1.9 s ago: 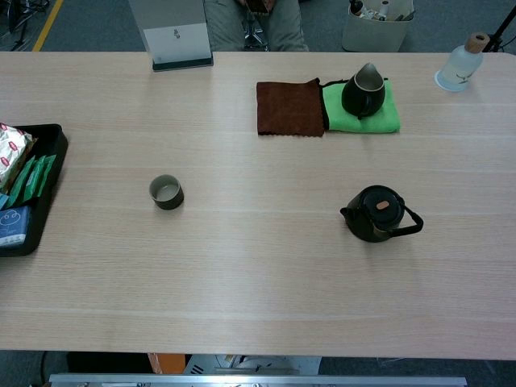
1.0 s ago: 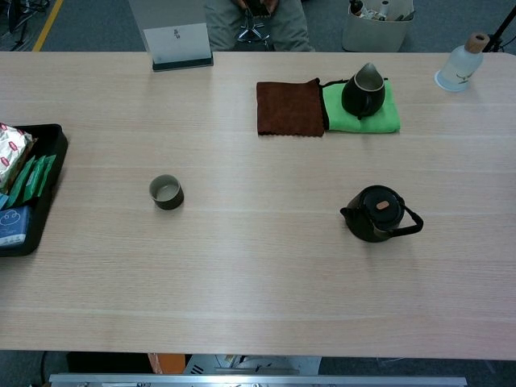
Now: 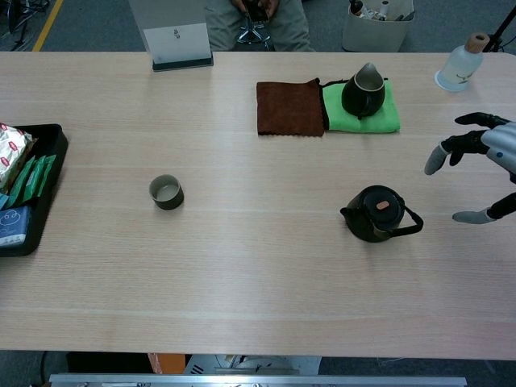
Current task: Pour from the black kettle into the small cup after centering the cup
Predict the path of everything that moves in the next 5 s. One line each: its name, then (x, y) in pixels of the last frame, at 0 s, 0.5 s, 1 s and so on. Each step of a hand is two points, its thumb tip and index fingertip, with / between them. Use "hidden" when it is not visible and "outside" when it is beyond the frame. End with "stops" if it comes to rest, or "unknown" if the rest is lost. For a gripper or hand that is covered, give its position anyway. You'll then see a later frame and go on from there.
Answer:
black kettle: (378, 214) (378, 214) (378, 214) (378, 214) (378, 214) (378, 214) (379, 216) (379, 219) (379, 222) (388, 221) (407, 185)
right robot hand: (455, 217)/(428, 172) (438, 239)/(414, 199) (426, 254)/(403, 216) (415, 255)/(392, 220) (410, 263)/(389, 228) (410, 272)/(390, 239) (409, 278)/(398, 255) (398, 271)/(412, 252) (391, 256)/(421, 231) (390, 230)/(432, 203) (393, 188)/(455, 168)

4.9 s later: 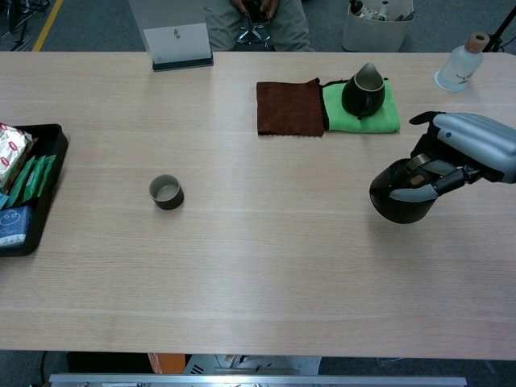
black kettle: (406, 187) (409, 175) (427, 162) (443, 150) (451, 141) (469, 134) (479, 131) (485, 131) (489, 130) stops
left robot hand: outside outside outside outside (55, 196)/(76, 134) (125, 209)/(153, 159) (142, 209)/(166, 167) (154, 208)/(176, 169) (159, 207)/(179, 175) (162, 207)/(181, 178) (163, 207)/(182, 179)
right robot hand: (392, 194)/(453, 170) (398, 163)/(462, 157) (414, 145)/(477, 144) (427, 128)/(491, 131) (436, 115)/(503, 119) (455, 105)/(514, 109) (471, 99)/(514, 103) (479, 98)/(514, 102) (484, 96)/(514, 101) (487, 97)/(514, 102) (488, 99)/(514, 103)

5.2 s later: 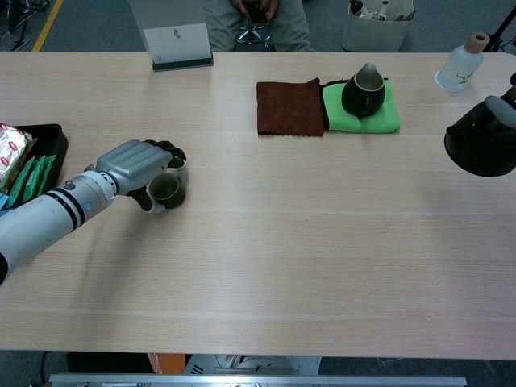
black kettle: (493, 133) (496, 134) (500, 134) (506, 132) (514, 130) (514, 129) (514, 129) (507, 130) (473, 133) (433, 135) (391, 147)
small dark cup: (167, 190) (182, 195) (207, 201) (232, 204) (252, 203) (261, 204) stops
left robot hand: (163, 207)/(182, 180) (177, 212)/(197, 185) (201, 219)/(221, 191) (226, 221)/(247, 193) (245, 220)/(267, 192) (256, 221)/(276, 193) (254, 223)/(277, 193) (233, 212)/(273, 159) (173, 171)/(202, 107) (97, 151)/(112, 75) (52, 183)/(64, 102)
right robot hand: (488, 99)/(514, 104) (491, 99)/(514, 105) (496, 99)/(514, 104) (504, 96)/(514, 102) (514, 93)/(514, 99) (514, 91)/(514, 98) (514, 91)/(514, 98) (502, 95)/(514, 100) (461, 104)/(510, 106) (414, 112)/(477, 112) (370, 128)/(426, 127)

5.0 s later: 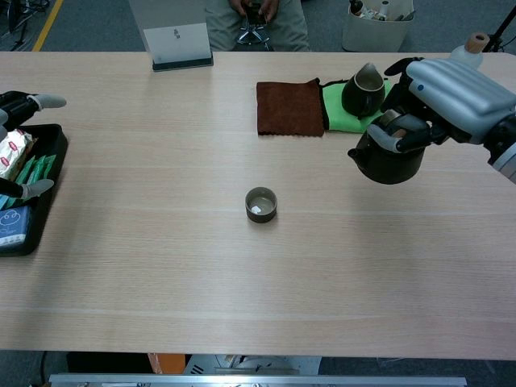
black kettle: (391, 147) (353, 164) (324, 173) (308, 171) (298, 168) (295, 165) (299, 161) (302, 160) (300, 161) (300, 164) (314, 165)
left robot hand: (52, 183)/(64, 102) (47, 194)/(60, 110) (36, 190)/(48, 102) (29, 189)/(38, 99) (27, 189)/(34, 98) (28, 188)/(33, 97) (31, 189)/(35, 98) (34, 191)/(38, 102) (31, 189)/(36, 99) (28, 191)/(33, 102) (26, 189)/(31, 101)
right robot hand: (370, 128)/(426, 127) (327, 149)/(377, 147) (298, 164)/(339, 160) (279, 167)/(317, 162) (266, 170)/(300, 164) (263, 172)/(294, 164) (267, 169)/(297, 161) (270, 170)/(299, 161) (268, 171)/(298, 162) (269, 168)/(301, 161) (286, 161)/(324, 157)

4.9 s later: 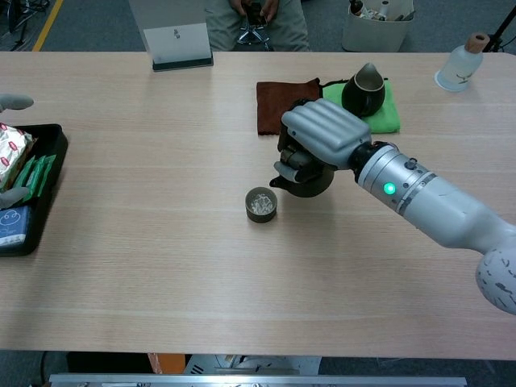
black kettle: (305, 166) (350, 160) (384, 164) (389, 174) (384, 181) (378, 184) (377, 184) (375, 184) (371, 184) (365, 180) (369, 183)
left robot hand: (27, 190)/(31, 102) (23, 185)/(28, 98) (25, 189)/(31, 103) (27, 189)/(34, 106) (27, 189)/(34, 106) (27, 189)/(34, 106) (29, 188)/(35, 106) (29, 186)/(35, 103) (27, 185)/(33, 102) (24, 181)/(30, 98) (20, 181)/(25, 98)
right robot hand: (276, 164)/(312, 159) (328, 149)/(370, 148) (364, 152)/(406, 153) (372, 161)/(412, 164) (367, 169)/(405, 172) (364, 174)/(401, 177) (364, 187)/(395, 181) (364, 194)/(385, 179) (367, 191)/(373, 163) (372, 185)/(374, 155) (371, 196)/(370, 168)

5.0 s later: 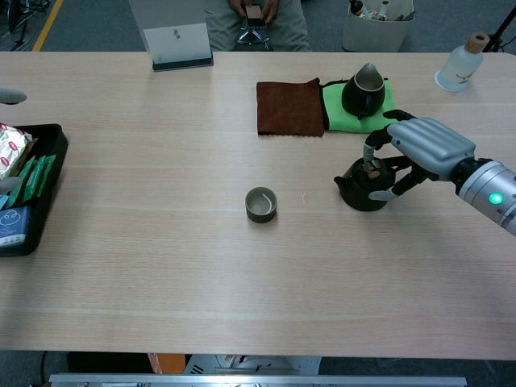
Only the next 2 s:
left robot hand: (20, 181)/(25, 98) (6, 174)/(13, 88) outside outside outside
right robot hand: (371, 196)/(370, 168) (392, 180)/(382, 139) outside outside outside

